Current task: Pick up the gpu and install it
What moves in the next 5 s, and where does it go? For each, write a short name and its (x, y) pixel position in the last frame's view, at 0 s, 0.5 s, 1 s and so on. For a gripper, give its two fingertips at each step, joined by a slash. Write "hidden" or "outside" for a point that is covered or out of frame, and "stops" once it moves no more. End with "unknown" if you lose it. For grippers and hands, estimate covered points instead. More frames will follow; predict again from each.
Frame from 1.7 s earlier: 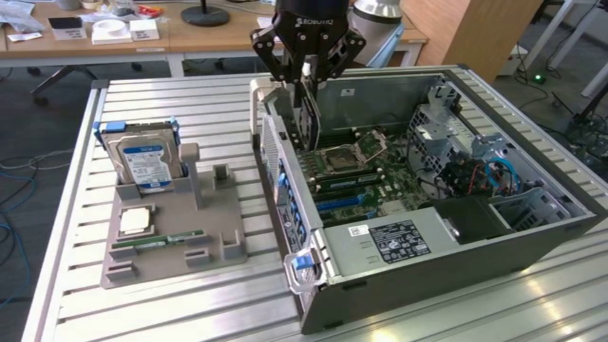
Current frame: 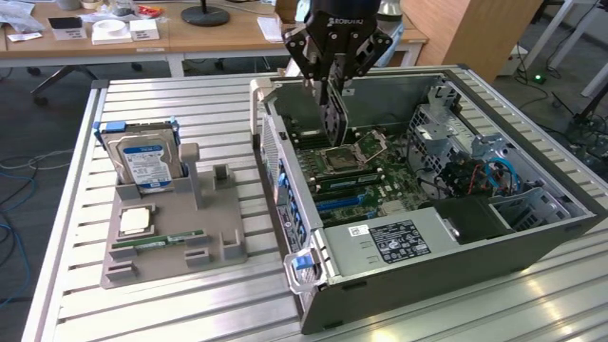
graphics card: (332, 104) (343, 102) (353, 101) (363, 101) (372, 99) (381, 98) (389, 96) (396, 95) (403, 94) (409, 93) (415, 93)
gripper: (332, 101)/(321, 102) (341, 100)/(330, 101) (351, 99)/(340, 99) (362, 97)/(351, 98) (372, 96)/(361, 97) (380, 95)/(369, 95) (387, 93)/(377, 94) (395, 92)/(385, 93) (403, 91)/(393, 91) (410, 90)/(401, 90) (416, 89)/(407, 90)

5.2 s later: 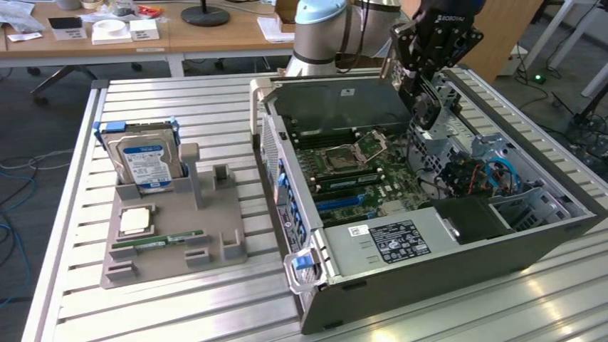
graphics card: (417, 92) (424, 91) (432, 90) (433, 90) stops
gripper: (419, 89)/(410, 89) (427, 88)/(417, 89) (434, 87)/(425, 88) (436, 87)/(427, 88) (436, 87)/(427, 88) (439, 87)/(430, 88) stops

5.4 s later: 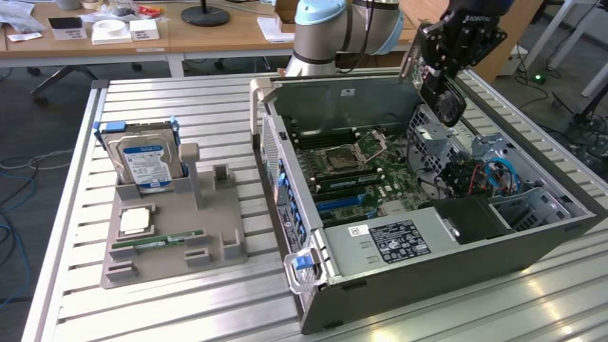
graphics card: (438, 89) (437, 89) (435, 88) (434, 88) (432, 88) (431, 88) (429, 88) (427, 89) stops

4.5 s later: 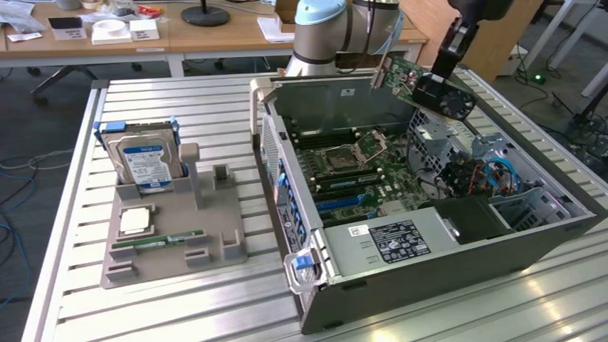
graphics card: (424, 89) (423, 89) (422, 90) (422, 90) (421, 91) (420, 92) (419, 92) (418, 93) (417, 93) (417, 94) (414, 100)
gripper: (433, 87)/(431, 92) (433, 87)/(431, 92) (432, 88)/(431, 93) (431, 88)/(431, 94) (430, 89)/(431, 94) (429, 89)/(431, 95) (428, 90)/(431, 96) (428, 90)/(432, 96) (427, 91)/(432, 97) (427, 91)/(432, 97) (424, 96)/(430, 102)

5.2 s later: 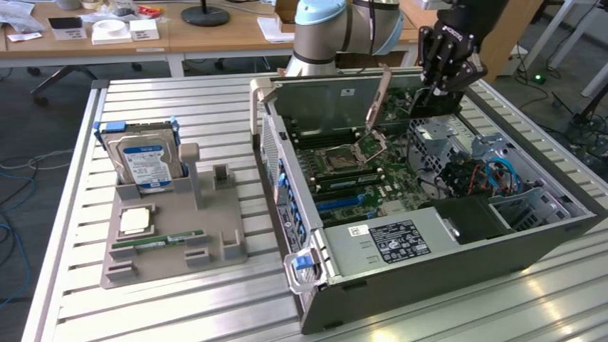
graphics card: (413, 103) (413, 103) (413, 103) (411, 105) (405, 106) (401, 108) (398, 110) (394, 114) stops
gripper: (423, 98)/(428, 104) (422, 99)/(428, 105) (422, 99)/(427, 105) (420, 99)/(425, 105) (414, 100)/(419, 106) (409, 103)/(414, 109) (408, 104)/(412, 110) (404, 109)/(408, 115) stops

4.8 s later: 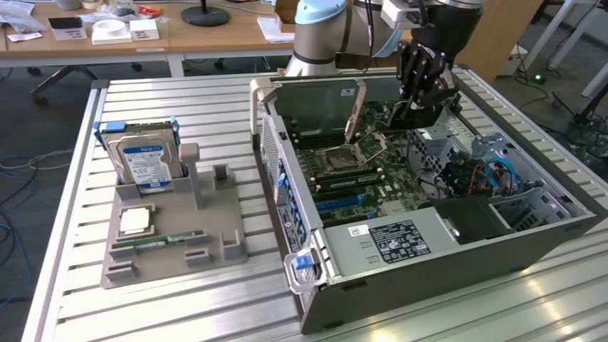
graphics card: (392, 116) (389, 117) (385, 117) (383, 119) (384, 122) (385, 125) (383, 128) (380, 132) (380, 132) (379, 134) (378, 138)
gripper: (402, 111)/(406, 117) (402, 111)/(406, 117) (397, 112)/(402, 118) (391, 112)/(396, 119) (394, 116)/(399, 123) (396, 119)/(400, 126) (393, 122)/(398, 129) (390, 125)/(395, 132) (390, 126)/(395, 132) stops

